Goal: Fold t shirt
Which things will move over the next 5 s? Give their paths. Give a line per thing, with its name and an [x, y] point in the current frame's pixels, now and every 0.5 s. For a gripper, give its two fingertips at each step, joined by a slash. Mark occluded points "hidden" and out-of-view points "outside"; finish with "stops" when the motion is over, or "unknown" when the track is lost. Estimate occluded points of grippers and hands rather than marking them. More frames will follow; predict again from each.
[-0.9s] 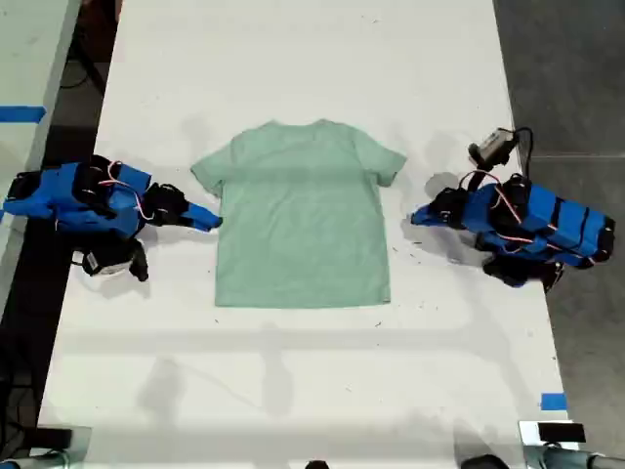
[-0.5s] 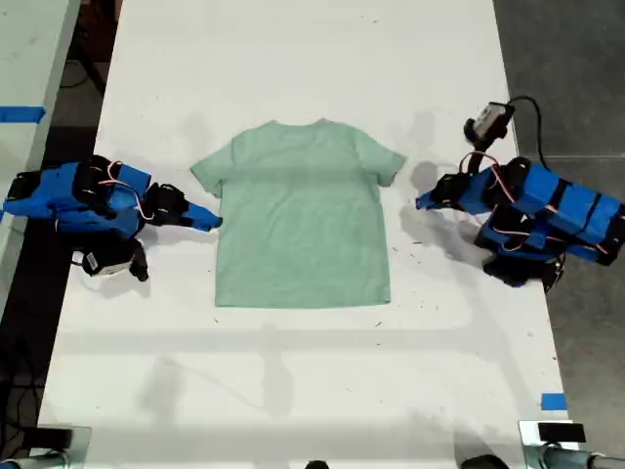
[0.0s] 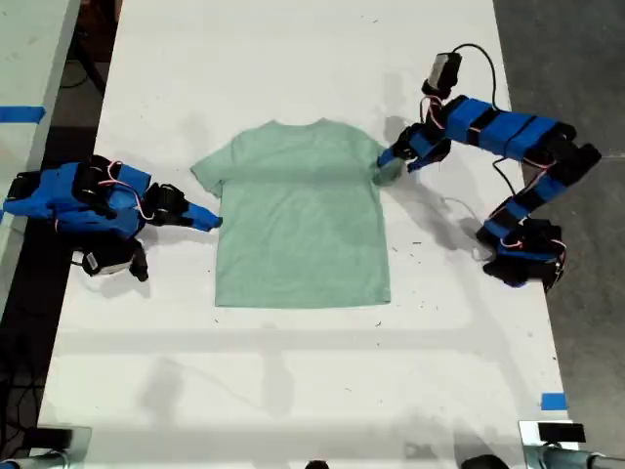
robot's right gripper: [408, 161]/[429, 167] [402, 153]/[404, 154] [320, 184]/[322, 183] [349, 172]/[361, 172] [414, 226]/[416, 226] stops

